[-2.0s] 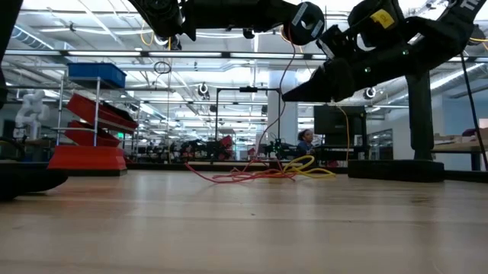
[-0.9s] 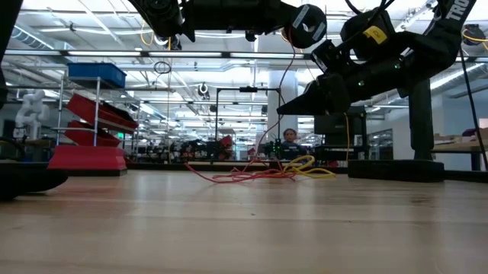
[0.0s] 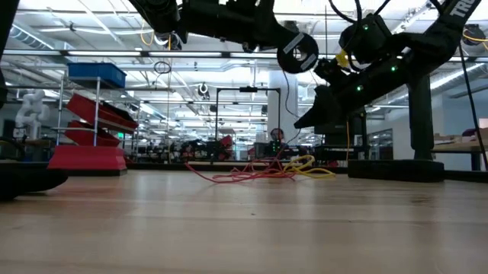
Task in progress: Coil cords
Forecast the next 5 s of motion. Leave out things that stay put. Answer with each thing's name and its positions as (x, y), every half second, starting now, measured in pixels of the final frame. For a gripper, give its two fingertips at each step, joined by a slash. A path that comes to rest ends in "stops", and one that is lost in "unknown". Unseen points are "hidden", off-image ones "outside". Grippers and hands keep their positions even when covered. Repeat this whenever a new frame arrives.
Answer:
black wire spool: (297, 53) (283, 83) (277, 91) (271, 106) (274, 110) (280, 104) (282, 98) (280, 98) (277, 99) (273, 101) (266, 107)
red cord: (261, 162) (259, 163) (259, 163) (257, 163) (256, 163) (253, 164) (250, 165) stops
robot's left gripper: (299, 40)/(299, 40) (289, 72)/(289, 72) (282, 79)/(282, 79) (276, 89)/(276, 89) (279, 103)/(279, 103) (285, 90)/(285, 90) (287, 83)/(287, 83) (292, 69)/(292, 69) (286, 78)/(286, 78) (278, 92)/(278, 92) (269, 99)/(269, 99)
robot's right gripper: (295, 125)/(296, 125) (303, 100)/(303, 100) (303, 95)/(303, 95) (301, 88)/(301, 88) (296, 74)/(296, 74) (286, 77)/(286, 77) (269, 95)/(269, 95) (271, 123)/(271, 123) (281, 136)/(281, 136) (285, 125)/(285, 125) (285, 124)/(285, 124)

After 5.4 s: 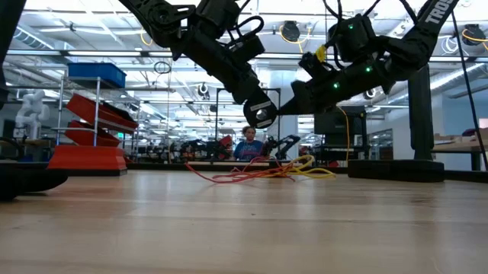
black wire spool: (260, 111) (255, 107) (255, 101) (261, 95) (266, 90) (266, 91) (266, 91) (266, 91) (265, 92) (265, 93) (263, 96)
robot's left gripper: (267, 100)/(267, 100) (262, 98)/(262, 98) (264, 91)/(264, 91) (272, 76)/(272, 76) (271, 78)/(271, 78) (271, 78)/(271, 78) (271, 78)/(271, 78) (271, 80)/(271, 80) (271, 80)/(271, 80) (270, 82)/(270, 82) (268, 86)/(268, 86)
robot's right gripper: (279, 112)/(279, 112) (265, 96)/(265, 96) (256, 85)/(257, 85) (258, 94)/(259, 94) (284, 105)/(287, 103) (301, 113)/(305, 114) (297, 130)/(300, 132) (287, 138)/(289, 138) (294, 141)/(295, 141) (292, 131)/(292, 131) (290, 91)/(290, 91)

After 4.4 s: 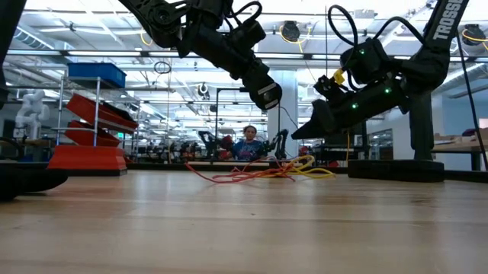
black wire spool: (265, 93) (264, 95) (264, 95) (270, 90) (275, 87) (277, 86) (276, 92) (275, 97) (273, 94) (273, 89) (275, 86)
robot's left gripper: (271, 81)/(271, 81) (268, 85)/(268, 85) (267, 84)/(267, 84) (276, 77)/(276, 77) (278, 76)/(278, 76) (281, 69)/(281, 69) (278, 81)/(278, 81) (281, 85)/(281, 85) (282, 79)/(282, 79) (280, 73)/(280, 73) (281, 71)/(281, 71)
robot's right gripper: (293, 136)/(293, 136) (291, 100)/(291, 100) (269, 73)/(269, 73) (262, 87)/(262, 87) (260, 81)/(260, 81) (250, 85)/(250, 85) (248, 91)/(248, 91) (243, 89)/(243, 89) (243, 97)/(243, 97) (245, 106)/(245, 106) (249, 100)/(249, 100)

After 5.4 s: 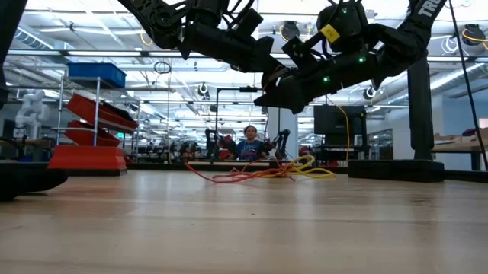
black wire spool: (278, 81) (279, 78) (280, 74) (280, 68) (281, 63) (277, 69) (273, 78) (269, 87) (269, 92) (269, 98) (272, 90)
robot's left gripper: (284, 66)/(284, 66) (285, 60)/(285, 60) (284, 58)/(284, 58) (283, 53)/(283, 53) (281, 53)/(281, 53) (280, 37)/(280, 37) (284, 42)/(284, 42) (274, 79)/(274, 79) (267, 98)/(267, 98) (271, 88)/(271, 88) (279, 77)/(279, 77)
robot's right gripper: (257, 103)/(257, 103) (255, 98)/(255, 98) (253, 89)/(253, 89) (262, 83)/(262, 83) (265, 89)/(265, 89) (261, 77)/(261, 77) (274, 107)/(274, 107) (289, 128)/(289, 128) (283, 96)/(283, 96) (266, 79)/(266, 79) (256, 88)/(256, 88)

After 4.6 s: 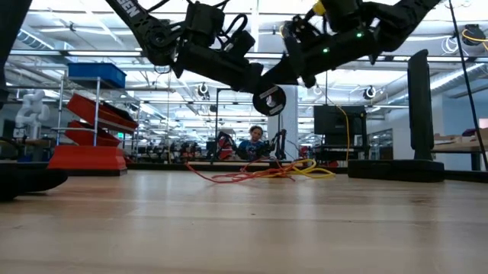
black wire spool: (269, 99) (272, 88) (276, 76) (276, 73) (274, 75) (272, 77) (271, 80) (273, 82) (268, 98) (264, 113) (268, 109)
robot's left gripper: (273, 88)/(273, 88) (279, 72)/(279, 72) (275, 64)/(275, 64) (272, 63)/(272, 63) (272, 61)/(272, 61) (269, 70)/(269, 70) (269, 72)/(269, 72) (271, 73)/(271, 73) (271, 96)/(271, 96) (265, 105)/(265, 105) (272, 98)/(272, 98)
robot's right gripper: (261, 79)/(261, 79) (256, 87)/(256, 87) (261, 81)/(261, 81) (261, 83)/(261, 83) (265, 92)/(265, 92) (276, 113)/(276, 113) (281, 120)/(282, 120) (287, 125)/(287, 125) (289, 125)/(289, 125) (286, 104)/(286, 104) (275, 89)/(275, 89)

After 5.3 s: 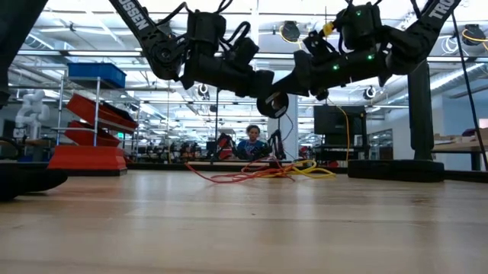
black wire spool: (272, 103) (275, 93) (277, 84) (275, 82) (270, 86) (265, 90) (258, 101) (255, 110) (259, 112) (260, 112) (258, 117)
red cord: (255, 164) (254, 164) (253, 163) (253, 163) (253, 163) (252, 164) (252, 165) (249, 165) (245, 164) stops
robot's left gripper: (274, 91)/(274, 91) (275, 79)/(275, 79) (273, 70)/(273, 70) (278, 63)/(278, 63) (284, 64)/(284, 64) (271, 73)/(271, 73) (264, 94)/(264, 94) (259, 100)/(259, 100) (266, 98)/(266, 98) (267, 100)/(267, 100) (264, 105)/(264, 105)
robot's right gripper: (272, 87)/(272, 87) (268, 89)/(268, 89) (268, 92)/(269, 92) (268, 105)/(269, 105) (273, 122)/(274, 122) (286, 129)/(287, 129) (283, 123)/(284, 122) (290, 107)/(290, 107) (270, 82)/(270, 82) (269, 91)/(269, 91) (277, 107)/(277, 107)

